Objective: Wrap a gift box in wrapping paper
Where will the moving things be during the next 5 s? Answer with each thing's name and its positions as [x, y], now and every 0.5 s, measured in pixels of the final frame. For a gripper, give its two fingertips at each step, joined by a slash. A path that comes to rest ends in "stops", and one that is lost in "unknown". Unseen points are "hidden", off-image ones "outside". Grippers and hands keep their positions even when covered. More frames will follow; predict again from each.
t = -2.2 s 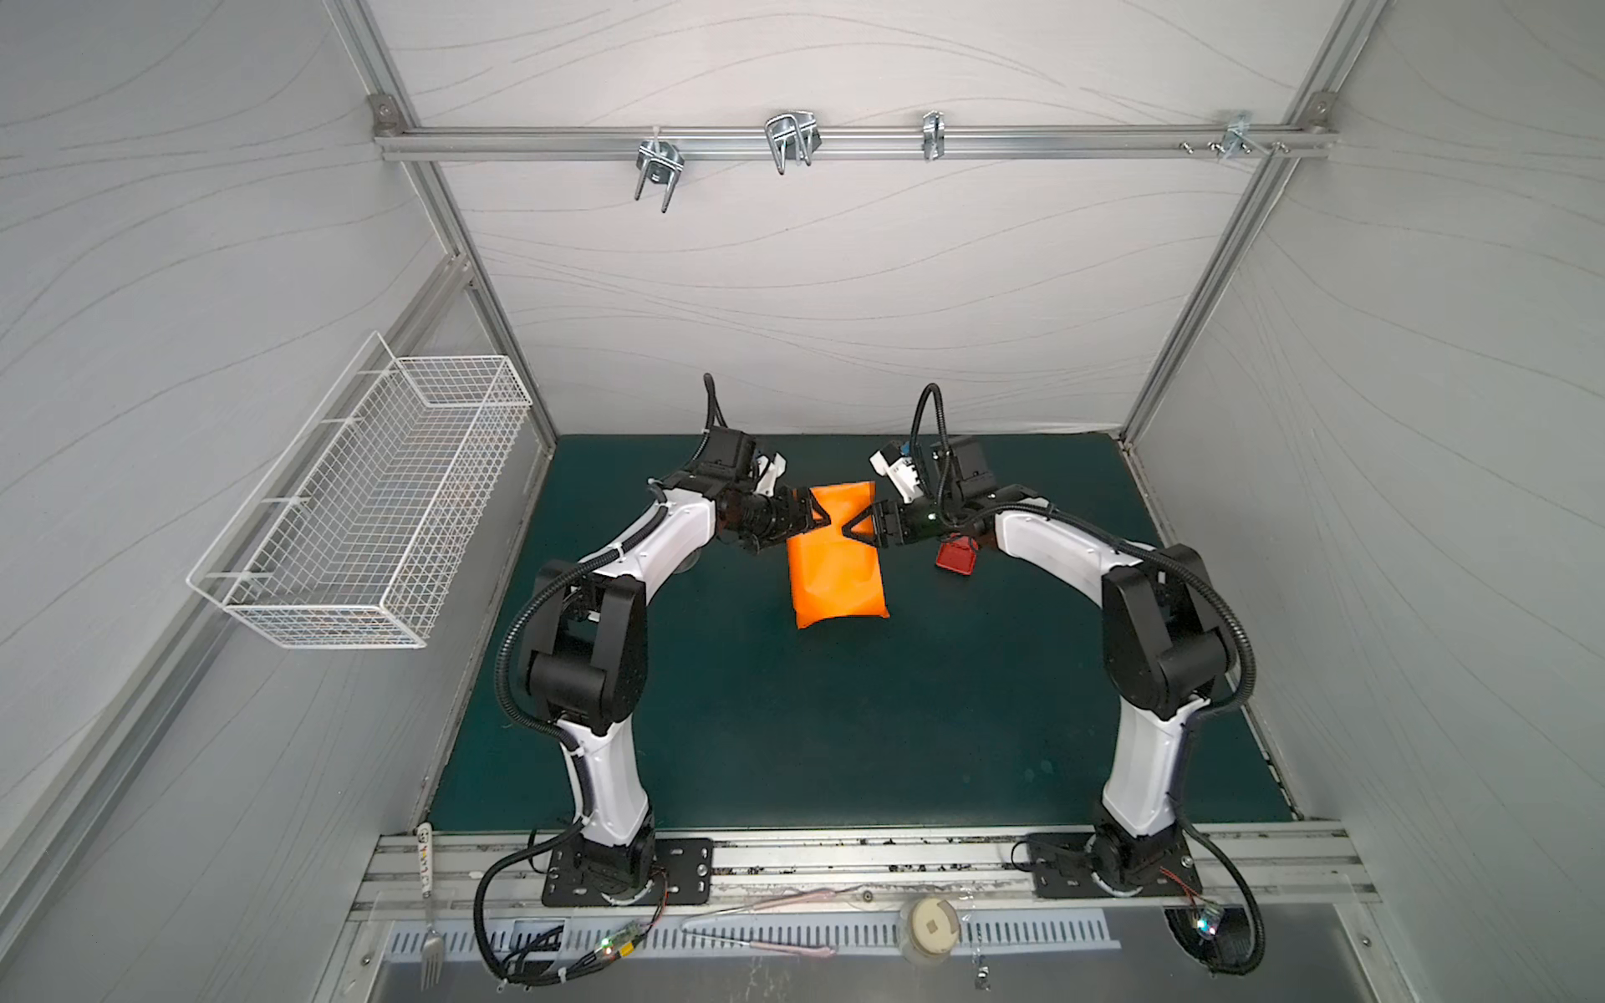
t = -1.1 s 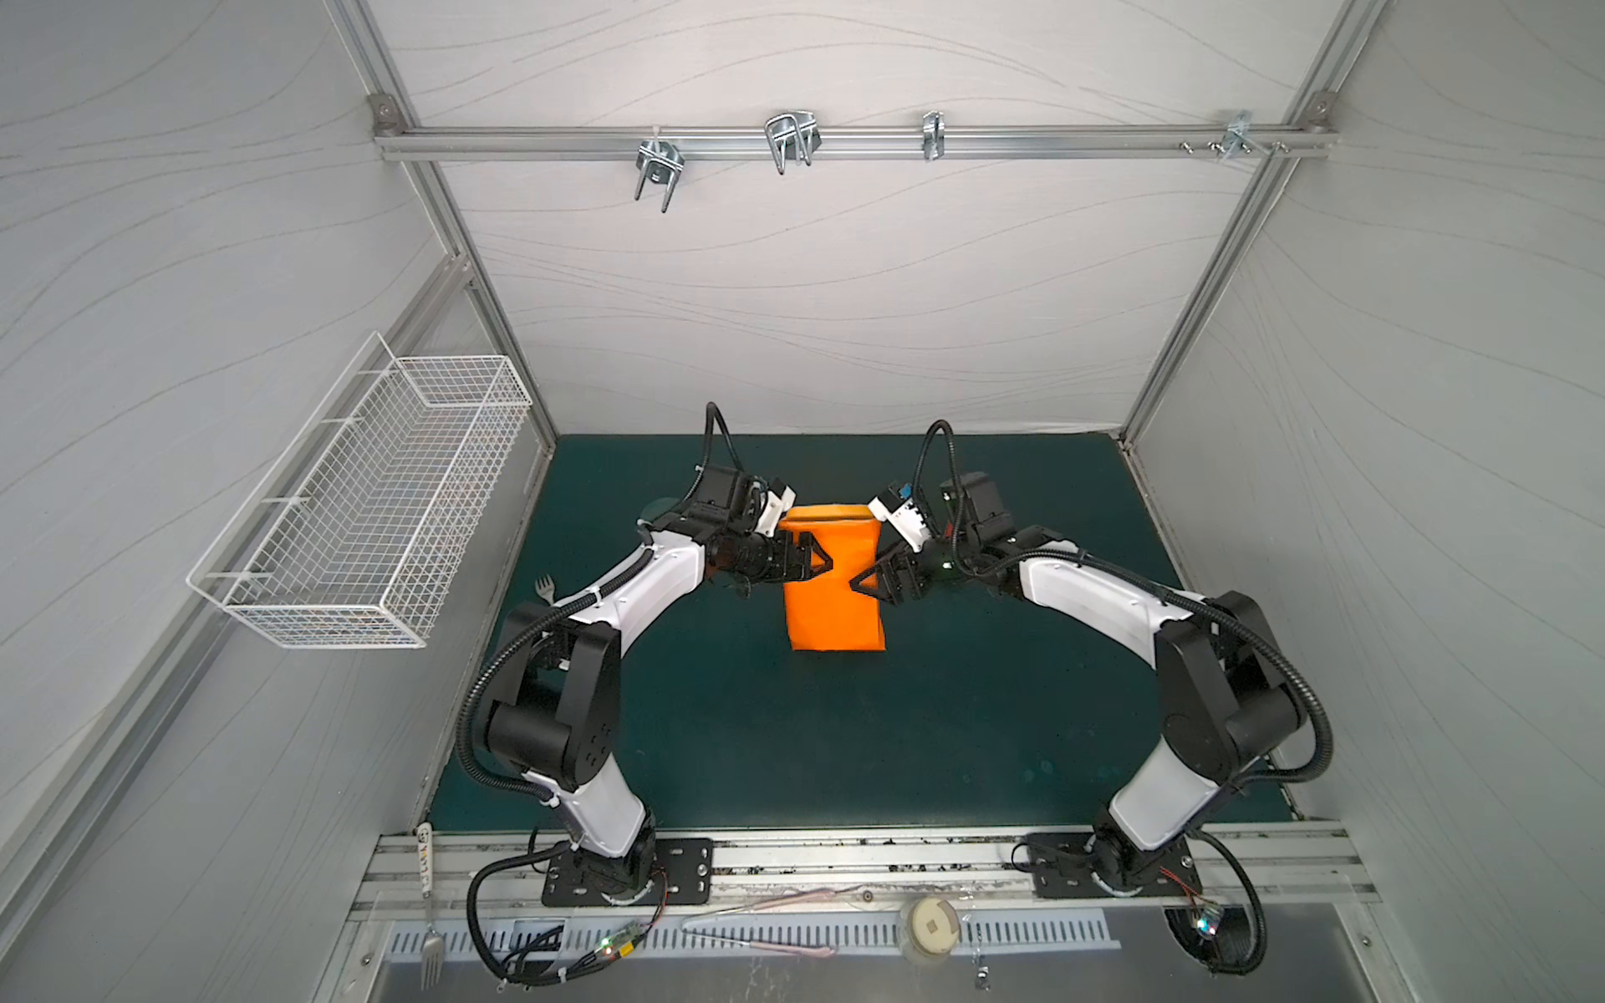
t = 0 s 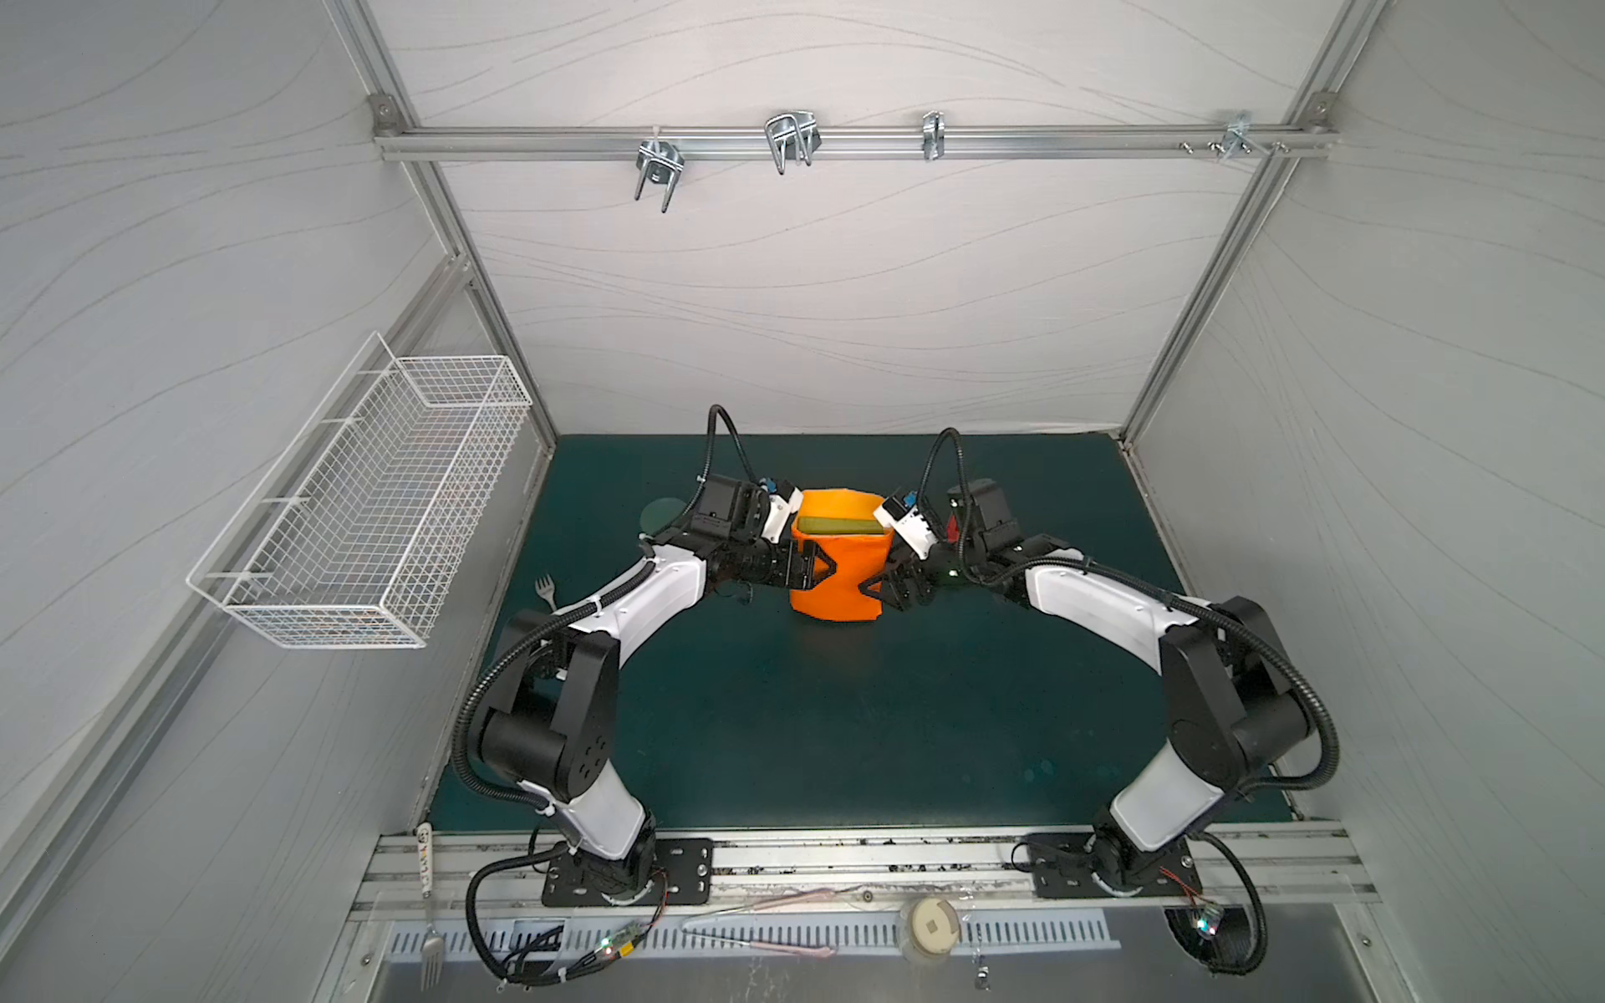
gift box in orange wrapping paper: [838, 554] [838, 552] [834, 552] [841, 524] [842, 517] [841, 518] [841, 519] [843, 521] [846, 530] [848, 537] [850, 544]
left gripper: [835, 569]/[833, 562] [833, 567]/[831, 560] [835, 559]/[832, 551] [817, 537]/[815, 529] [823, 514]/[821, 506] [837, 492]/[834, 484] [849, 473]/[846, 465] [851, 472]/[849, 465] [845, 489]/[842, 481] [841, 501]/[839, 494] [838, 513]/[835, 506]
right gripper: [860, 589]/[863, 582] [860, 585]/[863, 578] [858, 580]/[861, 573] [862, 543]/[864, 536] [858, 521]/[861, 513] [852, 505]/[855, 497] [849, 492]/[852, 485] [855, 498]/[858, 491] [856, 509]/[858, 501] [858, 521]/[860, 514] [860, 533]/[863, 526]

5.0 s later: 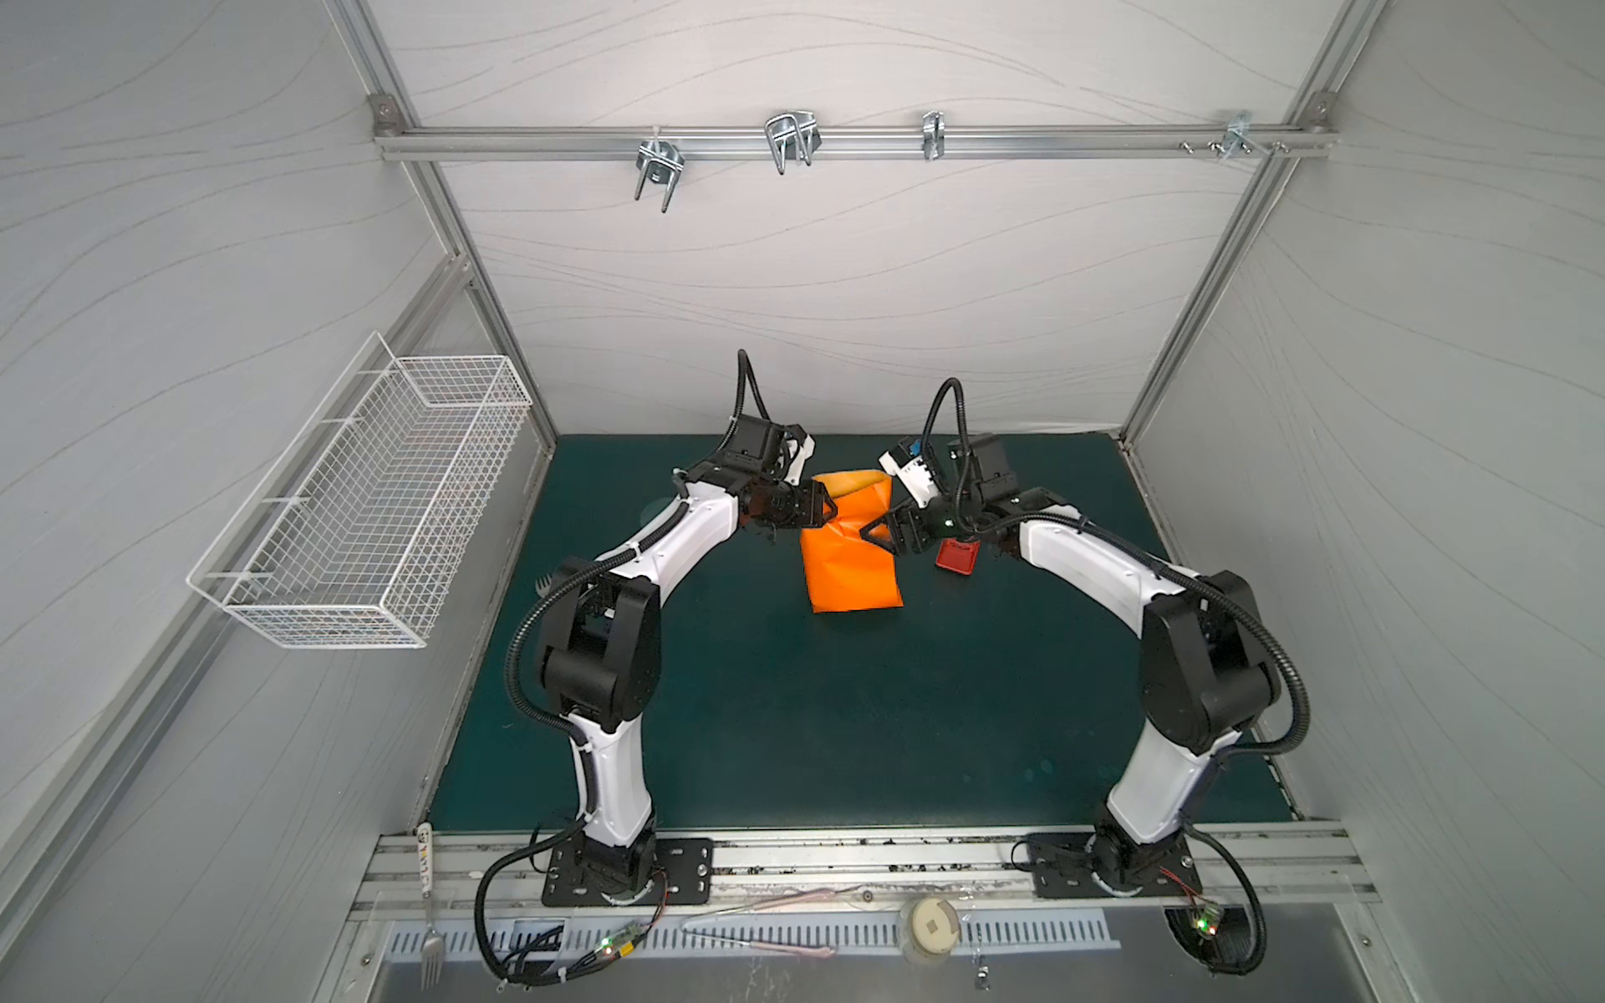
gift box in orange wrapping paper: [850, 544] [848, 550] [840, 558] [835, 567] stops
left gripper: [838, 514]/[835, 507] [842, 519]/[841, 511] [848, 524]/[849, 514] [857, 538]/[860, 528] [873, 582]/[879, 570] [877, 600]/[884, 587] [875, 604]/[883, 591] [872, 607]/[879, 594] [839, 625]/[849, 607] [810, 629]/[824, 603] [817, 601]/[832, 569]
right gripper: [860, 534]/[863, 527] [860, 535]/[863, 527] [860, 536]/[863, 528] [869, 534]/[871, 527] [902, 525]/[904, 517] [902, 525]/[903, 516] [885, 531]/[885, 519] stops

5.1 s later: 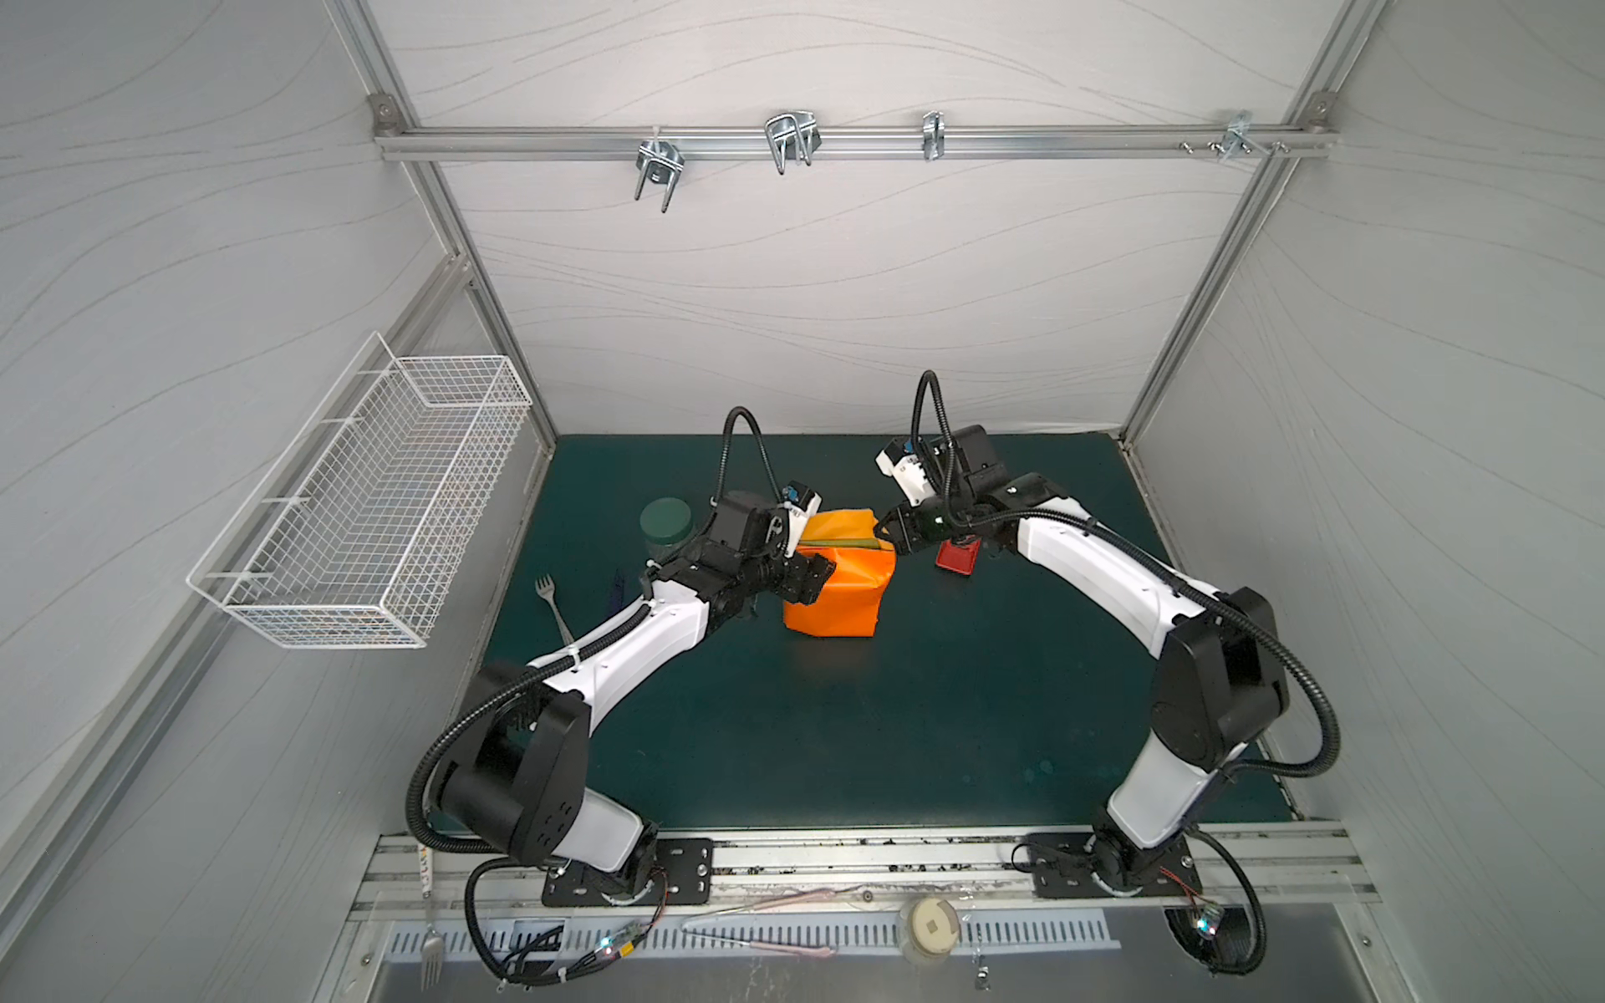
left gripper: [818, 597]/[833, 564] [800, 584]/[818, 552] [800, 584]/[818, 552] [798, 592]/[807, 562] [798, 589]/[809, 557] [798, 587]/[810, 553] [788, 573]/[797, 544] [776, 555]/[781, 535] [765, 538]/[766, 526] [797, 544]/[794, 536] [817, 548]/[814, 541]
right gripper: [873, 534]/[875, 527] [868, 552]/[870, 544] [870, 554]/[873, 547] [883, 567]/[875, 547] [893, 548]/[890, 534] [903, 530]/[905, 522] [893, 532]/[895, 524] [877, 539]/[879, 531] [861, 545]/[863, 538] stops

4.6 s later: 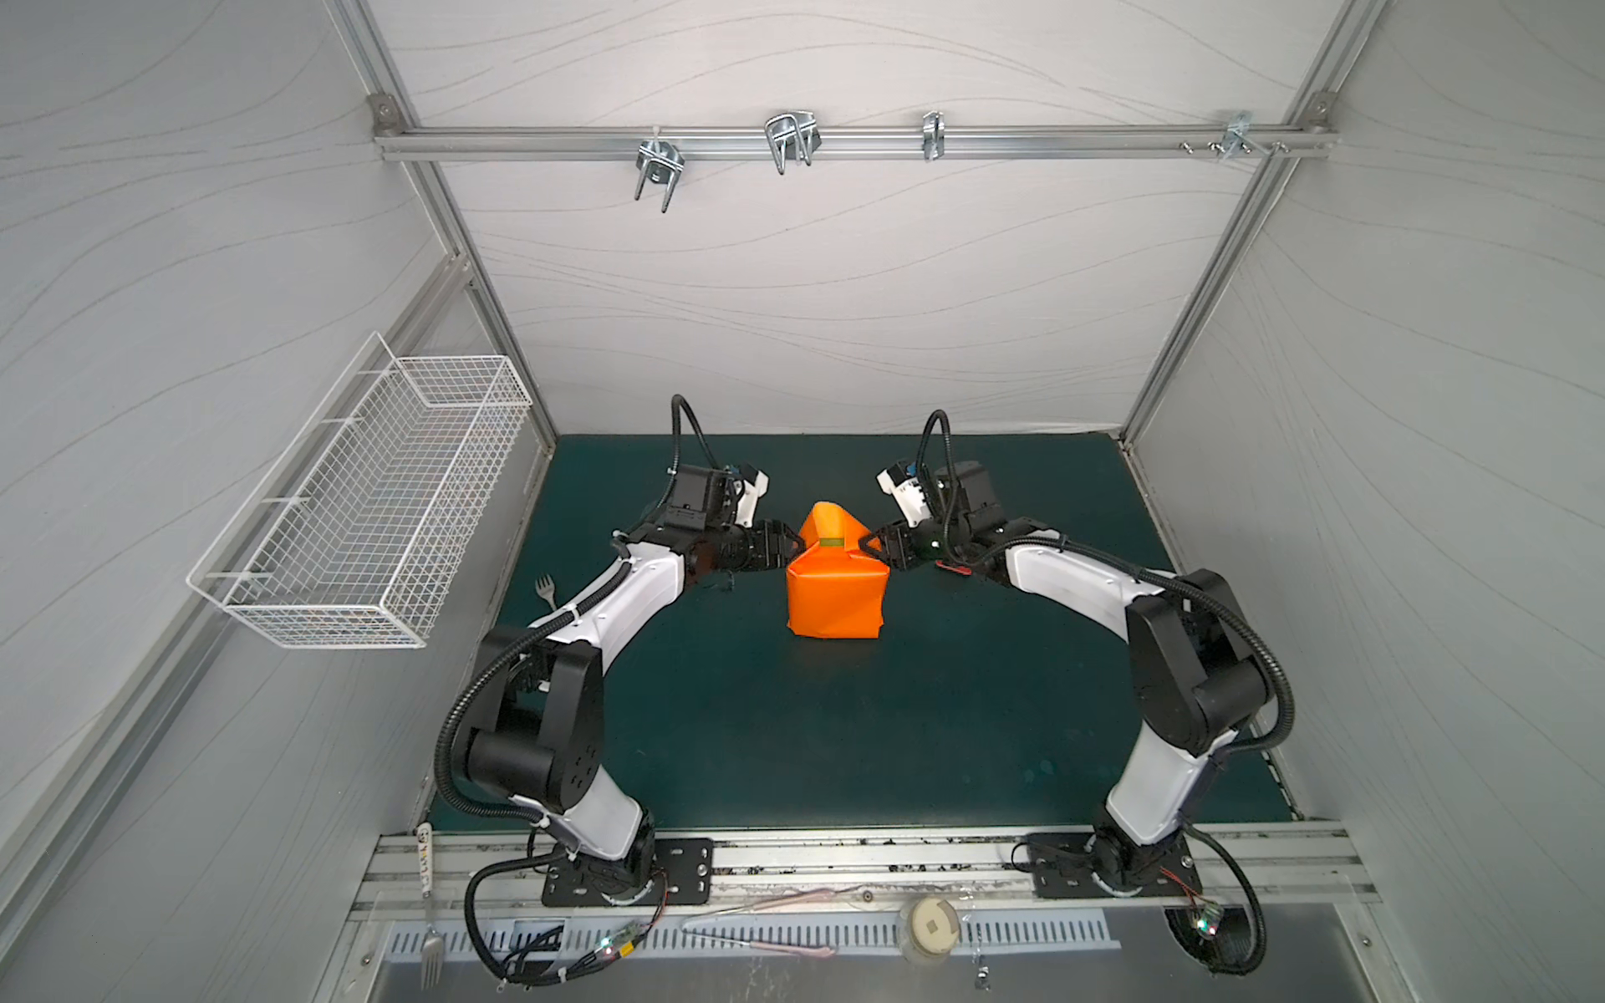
left gripper: [805, 547]/[802, 539] [820, 549]/[817, 541] [823, 549]/[820, 542] [823, 549]/[820, 542] [824, 552]/[823, 545] [821, 545]/[821, 537] [822, 546]/[822, 538] [825, 551]/[825, 543] [815, 563]/[819, 551] [805, 574]/[813, 560] [802, 580]/[810, 568]
right gripper: [858, 547]/[860, 539] [858, 547]/[860, 539] [854, 547]/[856, 539] [845, 541]/[847, 533] [844, 542]/[847, 535] [845, 544]/[848, 537] [845, 544]/[848, 537] [847, 546]/[850, 539] [855, 519]/[857, 512] [852, 512]/[855, 505] [842, 543]/[844, 536]

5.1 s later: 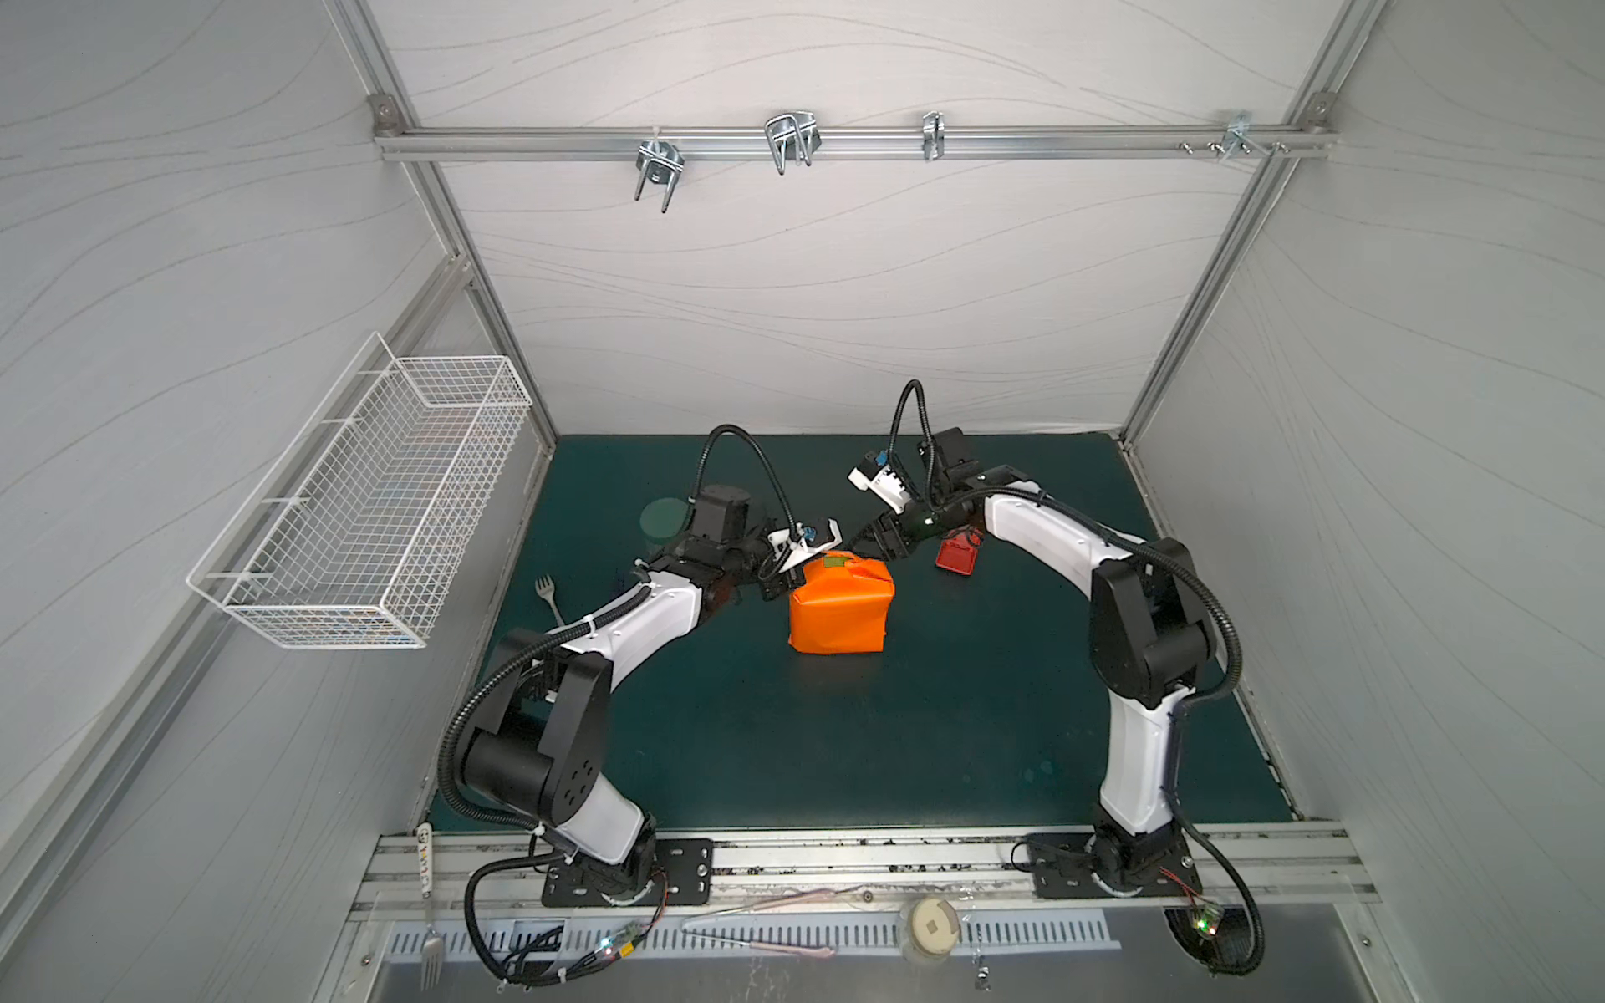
left gripper: [802, 582]/[810, 569] [793, 594]/[802, 582] [790, 607]/[800, 594] [790, 610]/[807, 593] [790, 612]/[814, 592] [794, 612]/[820, 590] [813, 601]/[820, 583] [828, 594]/[821, 580] stops
right gripper: [843, 549]/[845, 542] [848, 569]/[848, 559] [843, 569]/[843, 562] [854, 584]/[842, 572] [866, 598]/[841, 583] [875, 609]/[840, 592] [875, 609]/[840, 592] [895, 589]/[866, 574] [964, 529]/[959, 512] stops

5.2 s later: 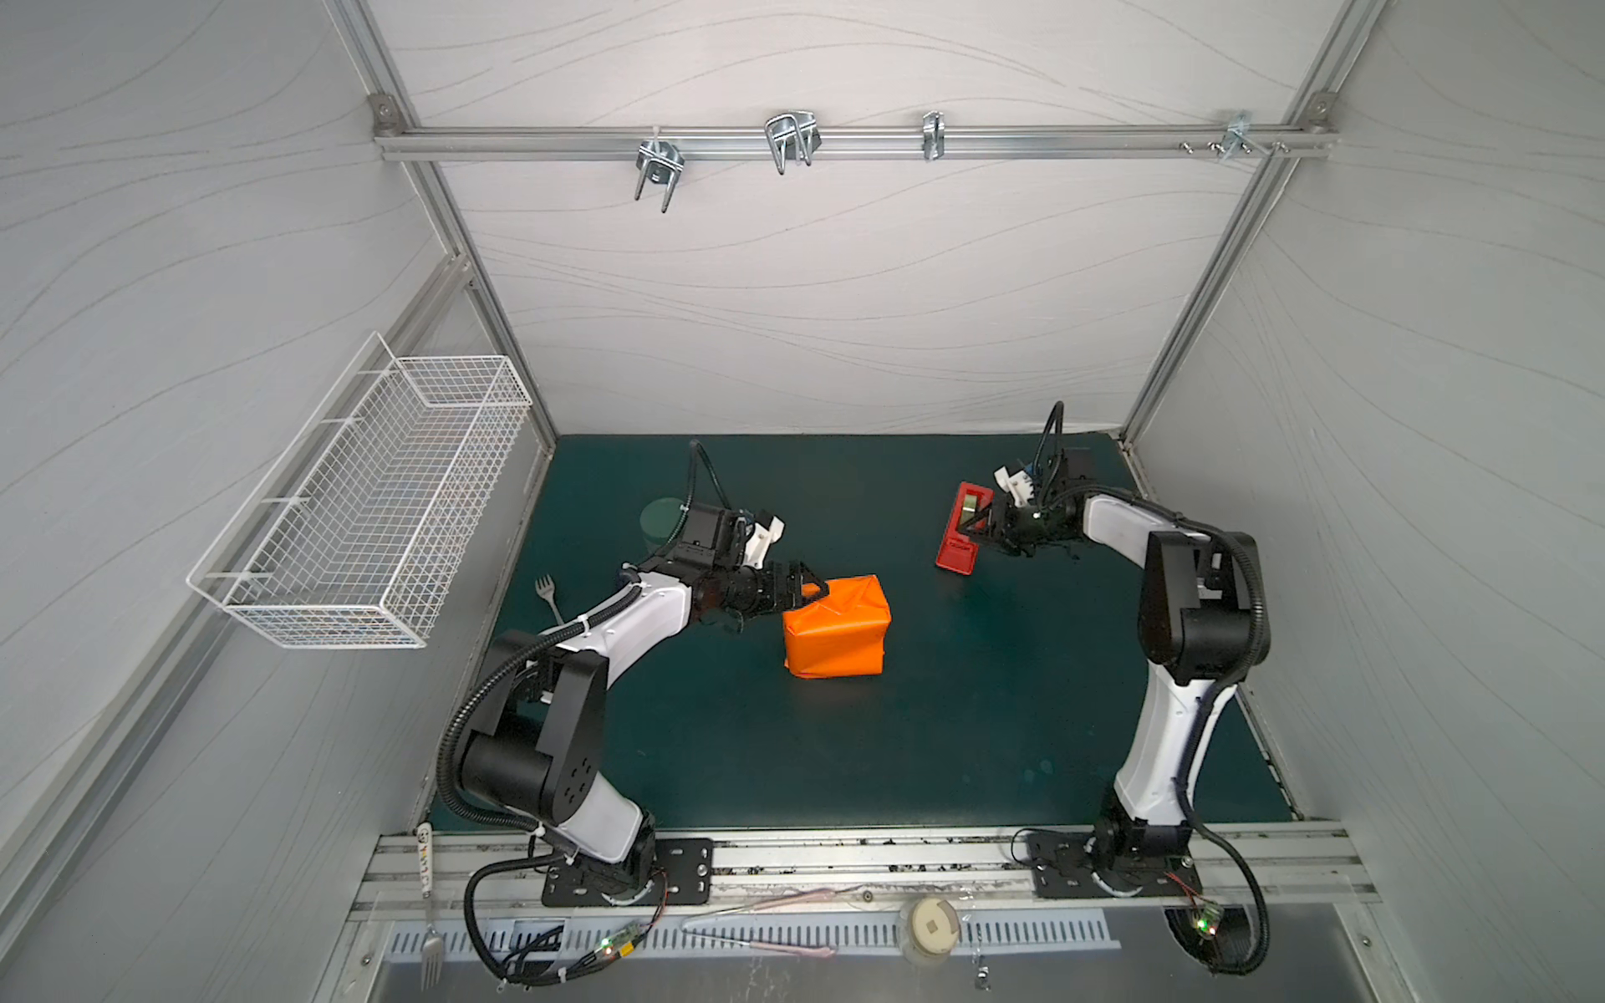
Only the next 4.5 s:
piece of clear tape: [960, 534] [960, 534] [960, 533] [960, 534] [956, 561] [955, 572] [955, 572] [961, 575] [954, 580] [888, 544]
right gripper: [960, 534]/[963, 522] [955, 536]/[958, 527] [955, 532]/[958, 527] [955, 530]/[957, 525] [951, 561]/[954, 556] [955, 572]/[958, 567] [953, 572]/[956, 567] [958, 575]/[961, 570] [953, 581]/[955, 576] [883, 559]/[885, 554]

